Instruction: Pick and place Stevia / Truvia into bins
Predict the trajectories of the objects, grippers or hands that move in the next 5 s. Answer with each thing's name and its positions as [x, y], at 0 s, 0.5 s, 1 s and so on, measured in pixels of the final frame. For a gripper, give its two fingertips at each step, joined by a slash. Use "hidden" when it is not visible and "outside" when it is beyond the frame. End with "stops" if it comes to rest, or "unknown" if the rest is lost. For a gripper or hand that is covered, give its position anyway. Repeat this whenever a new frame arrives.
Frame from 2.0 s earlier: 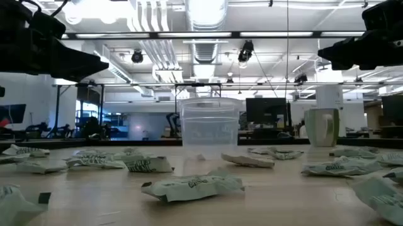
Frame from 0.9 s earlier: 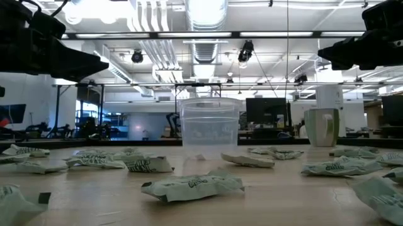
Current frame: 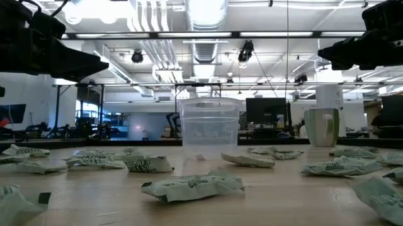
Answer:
robot's left gripper: [107, 73]/[100, 69] [107, 73]/[100, 69] [107, 70]/[99, 72] [108, 64]/[101, 60] [108, 36]/[101, 25] [112, 49]/[111, 41] [123, 63]/[118, 56] [112, 91]/[106, 87] [46, 119]/[37, 120] [44, 135]/[32, 142] [29, 149]/[18, 155]
robot's right gripper: [322, 53]/[319, 54] [323, 52]/[319, 55] [322, 49]/[319, 52] [326, 5]/[323, 9] [321, 14]/[318, 17] [313, 27]/[310, 30] [306, 31]/[303, 33] [304, 34]/[301, 36] stops

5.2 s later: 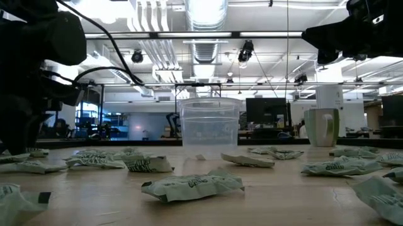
pale green sweetener packet: [26, 152] [92, 126] [157, 99] [198, 106] [204, 152] stops
pale green sweetener packet: [281, 151] [281, 151] [281, 151] [281, 151] [281, 151] [281, 151] [281, 151] [280, 146] [277, 124] [253, 108] [224, 92]
robot's left gripper: [25, 150]/[18, 154] [46, 142]/[45, 142] [168, 74]/[168, 74] [201, 99]/[201, 99] [202, 86]/[201, 90] [177, 78]/[174, 80] [156, 74]/[152, 75] [153, 74]/[149, 74] [146, 80]/[143, 82] [139, 86]/[137, 90] [130, 99]/[126, 104]
robot's right gripper: [303, 34]/[301, 36] [303, 33]/[301, 35] [303, 33]/[301, 35] [303, 33]/[301, 36] [303, 56]/[299, 59] [294, 126]/[291, 126] [285, 151]/[283, 149] [287, 157]/[286, 156] [285, 131]/[285, 131] [233, 71]/[233, 71] [209, 94]/[209, 94]

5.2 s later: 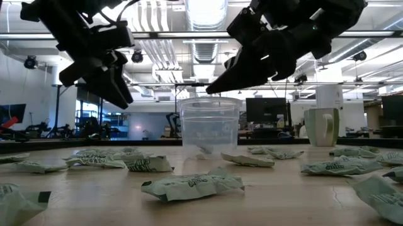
pale green sweetener packet: [212, 86] [211, 151] stops
pale green sweetener packet: [130, 151] [130, 151] [130, 151] [130, 148] [145, 123] [179, 93] [204, 113] [213, 144] stops
pale green sweetener packet: [261, 150] [261, 150] [261, 150] [261, 150] [261, 150] [261, 150] [261, 150] [261, 150] [259, 149] [257, 145] [254, 131]
robot's left gripper: [130, 100]/[126, 105] [130, 109]/[128, 111] [127, 145]/[128, 147] [128, 151]/[128, 153] [139, 126]/[139, 126] [183, 83]/[183, 83] [202, 93]/[202, 93] [198, 88]/[195, 87] [171, 73]/[168, 69] [161, 76]/[158, 72] [146, 93]/[143, 93]
robot's right gripper: [208, 89]/[207, 90] [240, 85]/[236, 87] [255, 89]/[251, 90] [256, 90]/[253, 91] [274, 111]/[272, 110] [277, 118]/[276, 117] [283, 127]/[282, 126] [269, 129]/[268, 126] [269, 141]/[269, 139] [263, 153]/[263, 151] [258, 132]/[258, 132]

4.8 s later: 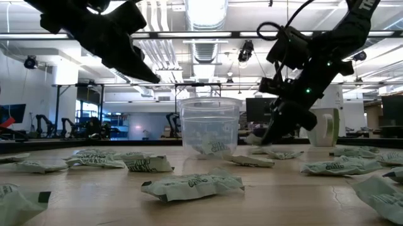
pale green sweetener packet: [257, 141] [240, 94] [224, 70] [216, 90] [210, 124] [207, 144] stops
pale green sweetener packet: [133, 157] [133, 157] [133, 157] [133, 157] [133, 157] [133, 156] [132, 155] [146, 128] [178, 85] [200, 76] [202, 99]
robot's left gripper: [156, 82]/[153, 79] [132, 106]/[128, 107] [131, 108]/[127, 108] [129, 110]/[125, 110] [134, 122]/[125, 117] [135, 154]/[125, 154] [124, 157]/[123, 157] [144, 125]/[144, 125] [184, 63]/[184, 63] [198, 75]/[198, 75] [189, 67]/[188, 66]
robot's right gripper: [263, 144]/[263, 144] [245, 97]/[245, 97] [229, 73]/[229, 73] [212, 88]/[211, 89] [229, 80]/[225, 81] [262, 90]/[258, 90] [273, 104]/[270, 104] [276, 114]/[274, 114] [272, 114]/[271, 113] [272, 114]/[271, 113] [267, 118]/[265, 117]

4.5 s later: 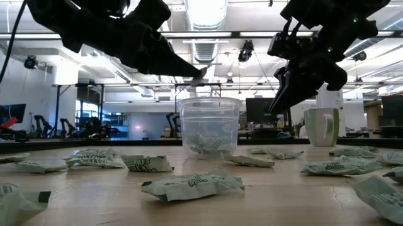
pale green sweetener packet: [200, 76] [202, 99] [205, 122] [207, 140] stops
pale green sweetener packet: [263, 151] [262, 151] [262, 150] [261, 150] [255, 125] [241, 90] [220, 92] [211, 143] stops
robot's left gripper: [198, 75]/[198, 75] [189, 67]/[188, 66] [168, 60]/[166, 57] [167, 65]/[164, 62] [162, 74]/[159, 73] [127, 108]/[123, 112] [119, 113]/[114, 117] [111, 118]/[106, 122] [91, 137]/[86, 141] [91, 150]/[85, 154] [88, 150]/[86, 151]
robot's right gripper: [272, 114]/[271, 113] [267, 118]/[265, 117] [261, 148]/[260, 145] [262, 154]/[262, 152] [255, 129]/[255, 129] [235, 78]/[235, 78] [214, 87]/[214, 87] [216, 84]/[215, 85] [233, 81]/[230, 82] [236, 81]/[233, 83] [242, 90]/[240, 91]

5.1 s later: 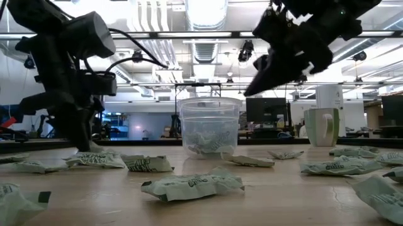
pale green sweetener packet: [92, 149] [132, 116] [177, 83] [201, 85] [209, 109] [217, 133] [219, 138] stops
pale green sweetener packet: [353, 153] [353, 153] [353, 153] [354, 153] [355, 153] [357, 153] [338, 143] [266, 94] [224, 77] [193, 127] [193, 127]
robot's left gripper: [89, 149]/[88, 149] [129, 119]/[129, 119] [178, 70]/[178, 70] [207, 90]/[207, 90] [186, 80]/[182, 78] [174, 79]/[169, 76] [169, 86]/[164, 85] [129, 115]/[125, 116] [108, 132]/[103, 135] [108, 134]/[103, 136] [109, 158]/[102, 162]
robot's right gripper: [250, 98]/[248, 98] [299, 118]/[298, 117] [315, 132]/[313, 132] [326, 135]/[323, 136] [338, 145]/[336, 145] [345, 153]/[342, 154] [328, 144]/[328, 144] [251, 88]/[251, 88] [217, 73]/[217, 73] [214, 72]/[212, 71] [256, 75]/[252, 77]

